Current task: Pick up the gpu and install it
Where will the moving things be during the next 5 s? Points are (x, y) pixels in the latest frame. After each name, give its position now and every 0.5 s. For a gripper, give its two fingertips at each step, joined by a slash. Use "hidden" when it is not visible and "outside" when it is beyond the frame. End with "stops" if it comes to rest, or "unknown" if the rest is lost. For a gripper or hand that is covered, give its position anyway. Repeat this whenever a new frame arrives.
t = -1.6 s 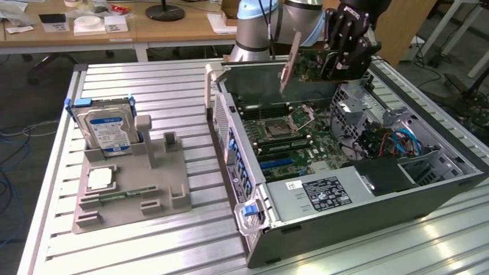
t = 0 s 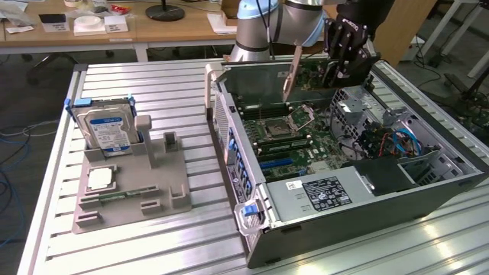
green graphics card: (325, 74) (324, 78) (322, 81) (322, 80) (319, 81) (315, 84) (310, 89) (309, 94) (307, 97) (305, 99) (302, 101)
gripper: (329, 80)/(334, 86) (328, 85)/(332, 90) (326, 85)/(330, 91) (325, 84)/(330, 91) (321, 86)/(325, 93) (320, 88)/(324, 95) (316, 93)/(320, 99) (313, 97)/(317, 104) (312, 102)/(316, 108) (308, 105)/(312, 111) (308, 105)/(312, 112)

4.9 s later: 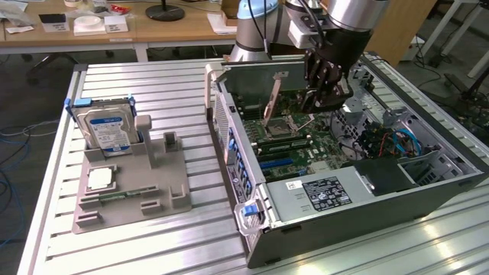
green graphics card: (303, 101) (300, 103) (297, 106) (295, 109) (292, 111) (291, 114) (290, 117) (288, 120) (287, 123) (286, 125) (286, 127)
gripper: (308, 105)/(312, 111) (308, 106)/(312, 113) (304, 109)/(308, 115) (302, 112)/(305, 119) (298, 116)/(302, 122) (297, 119)/(301, 125) (297, 121)/(300, 127) (294, 123)/(298, 130) (293, 126)/(296, 133) (292, 129)/(296, 135) (290, 130)/(294, 137)

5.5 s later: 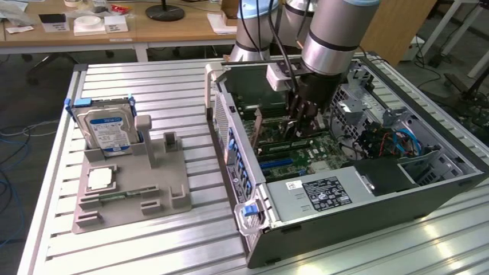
green graphics card: (285, 130) (284, 132) (282, 134) (282, 137) (281, 139) (280, 141) (279, 143) (279, 144) stops
gripper: (291, 133)/(294, 140) (289, 136)/(293, 142) (287, 138)/(291, 145) (287, 142)/(290, 148) (285, 144)/(288, 150) (284, 147)/(288, 153) (284, 148)/(287, 155) stops

